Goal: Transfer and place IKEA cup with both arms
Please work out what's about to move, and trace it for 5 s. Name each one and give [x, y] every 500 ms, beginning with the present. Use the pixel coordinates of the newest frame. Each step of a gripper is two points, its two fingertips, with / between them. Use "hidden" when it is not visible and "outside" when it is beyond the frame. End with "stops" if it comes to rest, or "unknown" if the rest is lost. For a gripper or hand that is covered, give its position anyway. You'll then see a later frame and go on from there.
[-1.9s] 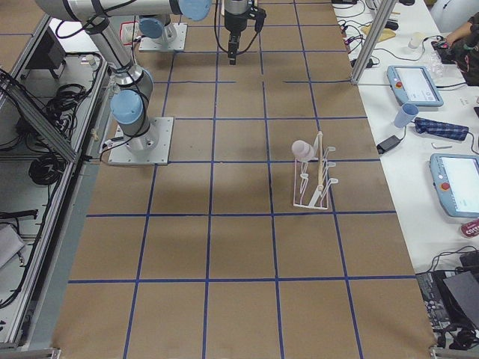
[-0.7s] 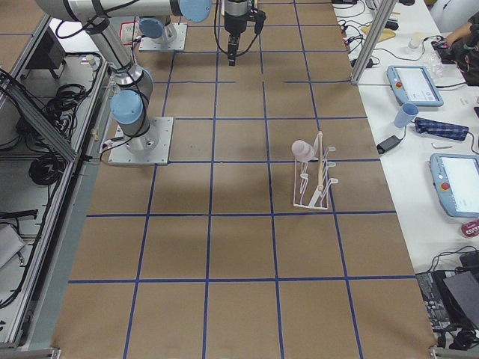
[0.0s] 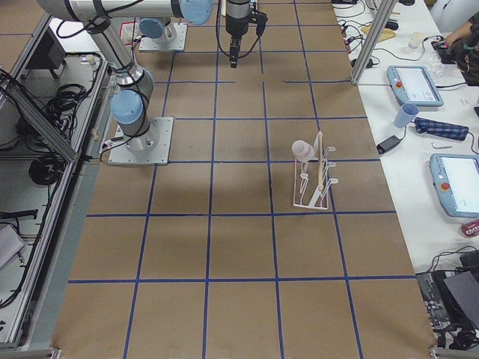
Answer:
robot's right gripper: [237, 52]/[234, 67] [242, 64]/[242, 80] [255, 81]/[260, 98] [268, 103]/[277, 120] [280, 121]/[292, 138] [286, 133]/[301, 148] [289, 139]/[304, 154] [289, 142]/[304, 156] [290, 143]/[303, 157] stops

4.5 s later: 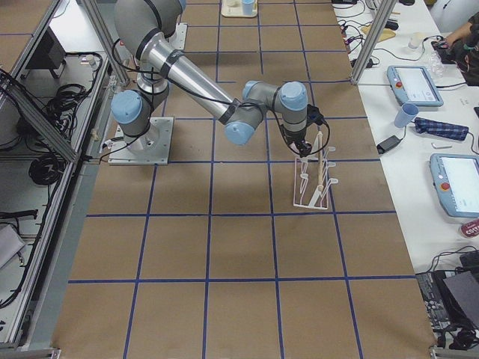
pale pink cup: [302, 150] [302, 148] [302, 147] [301, 144] [296, 136] [289, 117] [282, 89] [276, 64] [271, 39] [270, 29] [271, 27]
robot's left gripper: outside outside outside outside outside outside [267, 2]/outside [270, 5]/outside [270, 9]/outside [265, 20]/[267, 1] [268, 23]/[269, 3]
robot's right gripper: [291, 145]/[303, 156] [293, 145]/[303, 155] [293, 143]/[303, 153] [290, 135]/[301, 145] [286, 129]/[296, 139] [280, 117]/[290, 128] [272, 79]/[282, 92] [261, 49]/[269, 63] [259, 38]/[266, 52] [262, 31]/[267, 44] [264, 29]/[269, 42]

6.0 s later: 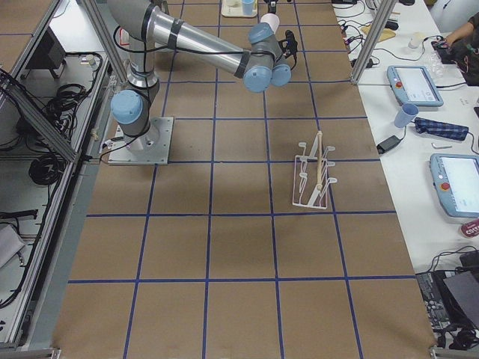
robot's left gripper: [273, 24]/[274, 11] [274, 19]/[274, 18] [275, 18]/[275, 17] [276, 18]/[276, 17] [280, 14]/[280, 14] [272, 11]/[272, 10] [251, 8]/[251, 8] outside outside outside outside
robot's right gripper: [262, 26]/[267, 39] [263, 26]/[267, 39] [266, 21]/[271, 41] [267, 24]/[269, 46] [269, 27]/[268, 50] [268, 38]/[264, 63] [260, 51]/[254, 71] [253, 51]/[247, 65] [248, 55]/[243, 69] [246, 45]/[243, 59] [244, 49]/[242, 63]

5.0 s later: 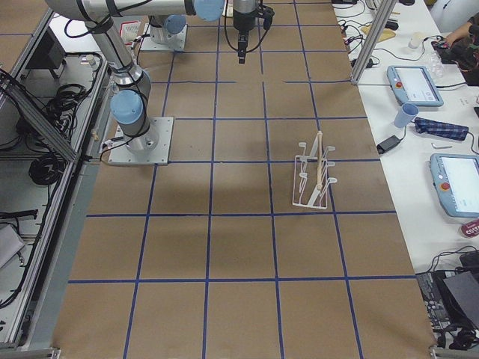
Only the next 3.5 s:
robot's left gripper: outside [233, 0]/[233, 1] [234, 2]/[234, 2] outside/[234, 4] outside/[239, 1] outside outside outside

